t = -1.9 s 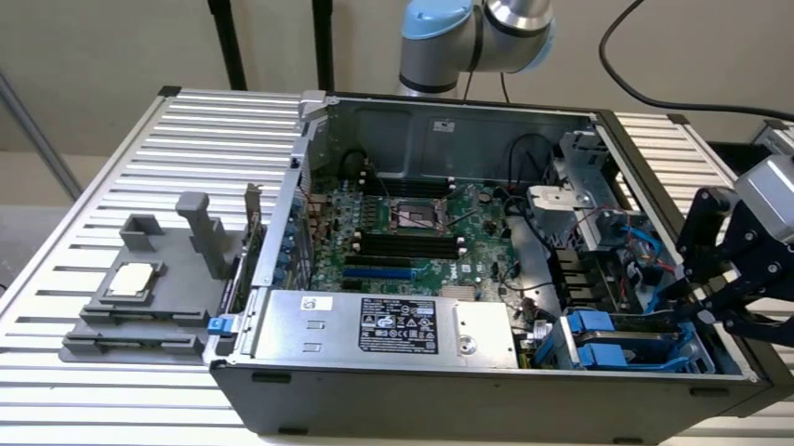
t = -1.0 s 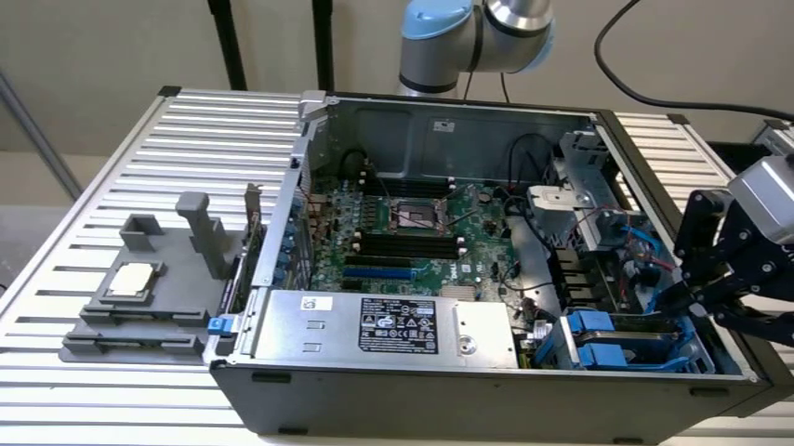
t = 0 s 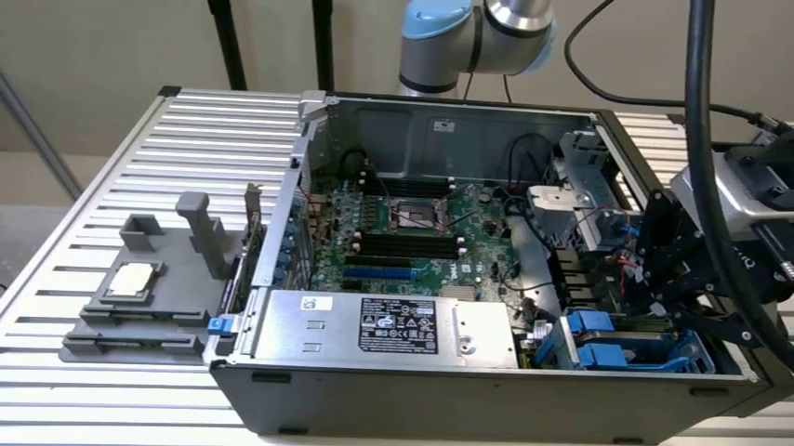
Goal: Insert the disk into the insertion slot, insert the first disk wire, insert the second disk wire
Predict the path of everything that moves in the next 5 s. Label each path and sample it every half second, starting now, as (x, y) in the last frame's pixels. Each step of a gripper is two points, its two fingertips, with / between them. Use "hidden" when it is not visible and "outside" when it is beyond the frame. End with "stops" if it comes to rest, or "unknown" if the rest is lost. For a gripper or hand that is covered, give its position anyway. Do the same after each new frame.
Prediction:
gripper: (639, 300)/(643, 307) (642, 304)/(646, 311) (646, 305)/(649, 312) (648, 304)/(651, 311) stops

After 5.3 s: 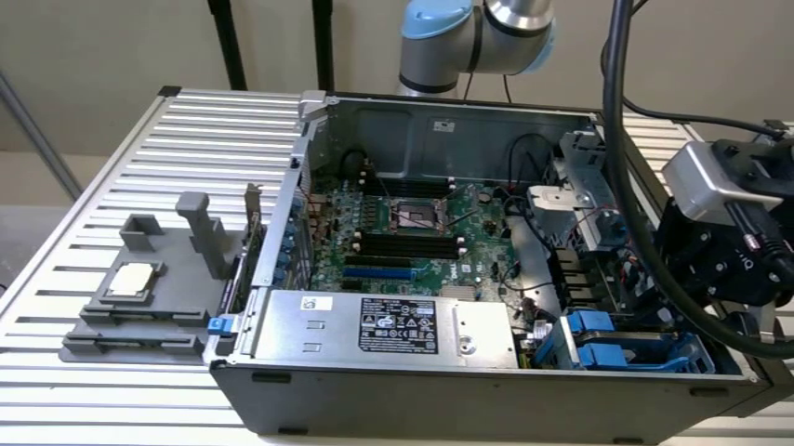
gripper: (651, 309)/(654, 316) (651, 310)/(654, 316) (650, 310)/(653, 317) (648, 308)/(650, 315) (646, 307)/(649, 313) (648, 307)/(650, 314) (649, 307)/(651, 314) (650, 309)/(653, 316) (650, 308)/(654, 320) (651, 299)/(660, 321) (655, 292)/(664, 314)

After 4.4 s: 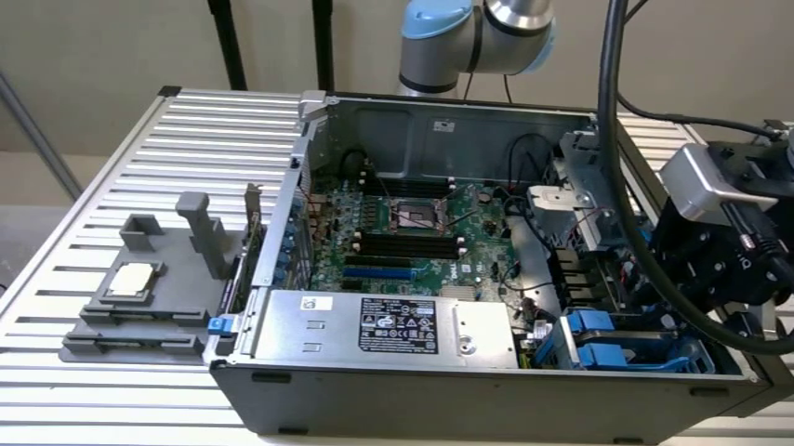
gripper: (650, 301)/(658, 322) (657, 292)/(666, 314) (646, 292)/(655, 315) (646, 292)/(655, 314) (646, 292)/(655, 314) (646, 292)/(655, 314) (652, 277)/(661, 300) (657, 260)/(667, 283) (650, 248)/(660, 269) (651, 244)/(660, 264) (657, 246)/(667, 266)

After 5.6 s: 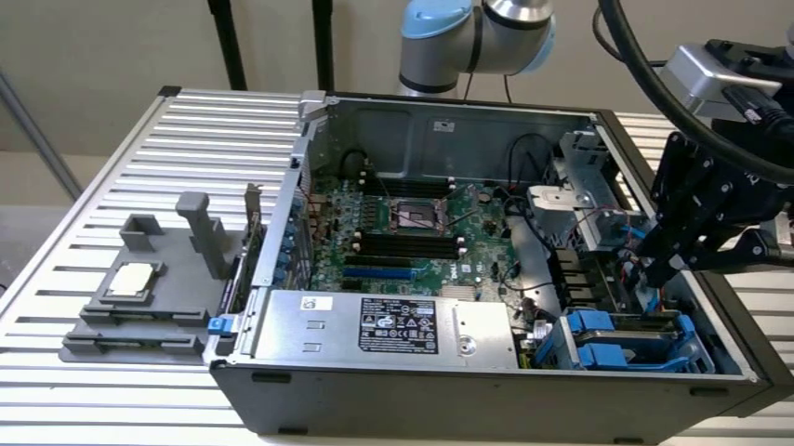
gripper: (654, 252)/(665, 272) (653, 257)/(663, 277) (651, 260)/(661, 279) (653, 264)/(659, 275) (653, 272)/(657, 279) (652, 280)/(655, 287) (653, 287)/(656, 294) (649, 299)/(651, 306) (647, 301)/(650, 308) (644, 305)/(647, 312) (642, 307)/(645, 314)

